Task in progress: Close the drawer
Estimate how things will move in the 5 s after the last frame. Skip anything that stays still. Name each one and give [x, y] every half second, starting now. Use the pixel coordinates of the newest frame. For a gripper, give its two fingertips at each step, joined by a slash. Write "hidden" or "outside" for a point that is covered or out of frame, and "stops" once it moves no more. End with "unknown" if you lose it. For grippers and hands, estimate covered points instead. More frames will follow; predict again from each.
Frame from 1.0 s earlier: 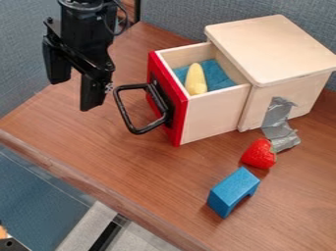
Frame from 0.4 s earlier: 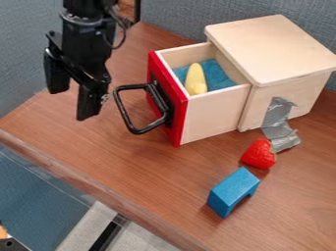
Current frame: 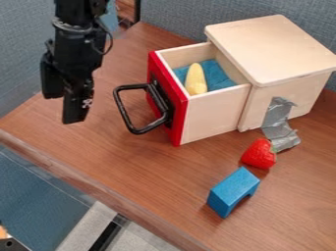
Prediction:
wooden drawer with red front and black handle: [192, 93] [192, 93] [192, 93] [192, 93] [192, 93] [193, 93] [195, 93] [213, 89] [232, 85] [249, 80] [254, 79]
black robot gripper: [73, 122]/[53, 96] [73, 129]/[56, 99] [89, 130]/[72, 99] [99, 129]/[82, 102] [103, 126]/[87, 102] [107, 125]/[92, 102] [112, 125]/[98, 103] [130, 123]/[117, 101] [149, 122]/[135, 101] [166, 120]/[152, 100] [172, 116]/[157, 97]

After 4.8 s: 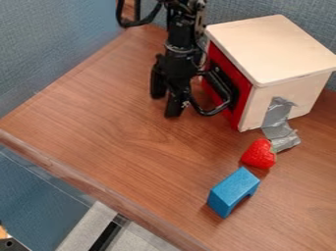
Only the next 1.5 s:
black robot gripper: [172, 116]/[158, 97] [168, 117]/[153, 98] [149, 121]/[132, 99] [129, 125]/[112, 101]

